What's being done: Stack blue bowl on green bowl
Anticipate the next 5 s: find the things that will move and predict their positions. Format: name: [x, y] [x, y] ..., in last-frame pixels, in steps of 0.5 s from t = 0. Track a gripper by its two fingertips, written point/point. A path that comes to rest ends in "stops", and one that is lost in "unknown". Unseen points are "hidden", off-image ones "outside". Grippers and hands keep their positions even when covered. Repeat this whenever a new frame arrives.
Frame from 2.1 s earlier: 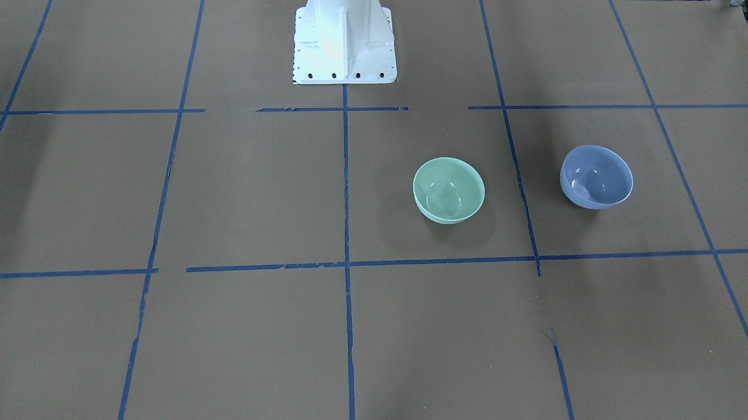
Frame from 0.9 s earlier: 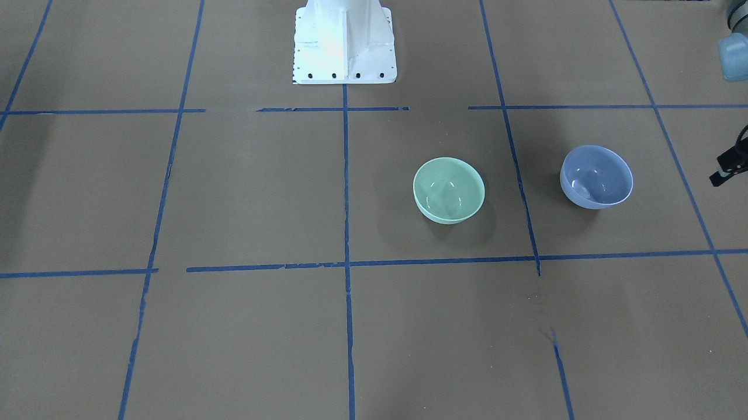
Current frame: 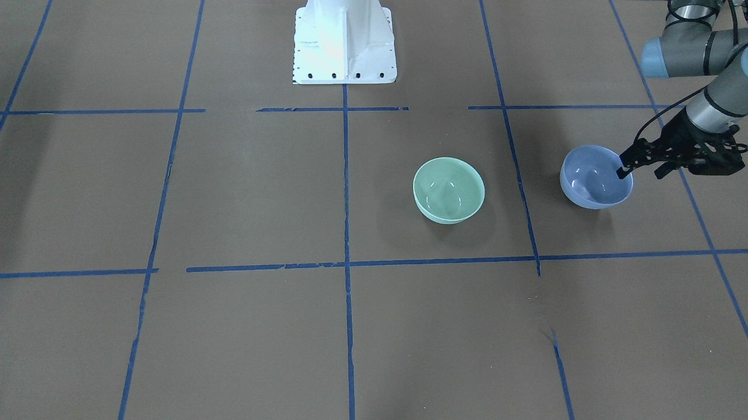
blue bowl: [596, 177] [595, 176] [593, 175] [599, 165] [615, 144] [593, 140] [520, 159] [457, 176] [451, 183] stops
robot's left gripper: [655, 176]/[619, 175] [636, 175]/[603, 174] [624, 181]/[619, 181] [624, 166]/[622, 166] [683, 149]/[681, 149] [593, 128]/[591, 128] [498, 151]/[496, 152] [488, 174]/[486, 174] [489, 178]/[484, 178] [507, 174]/[471, 177] [574, 193]/[531, 188]

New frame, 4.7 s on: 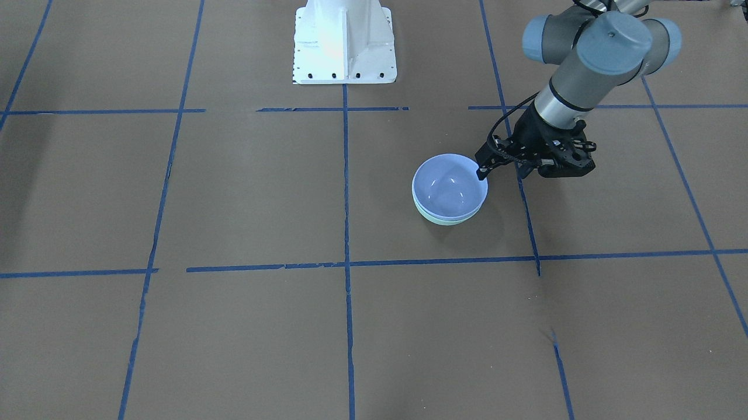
robot's left gripper: [518, 176]/[479, 177] [644, 202]/[595, 194] outside/[736, 181] outside outside outside outside outside stops

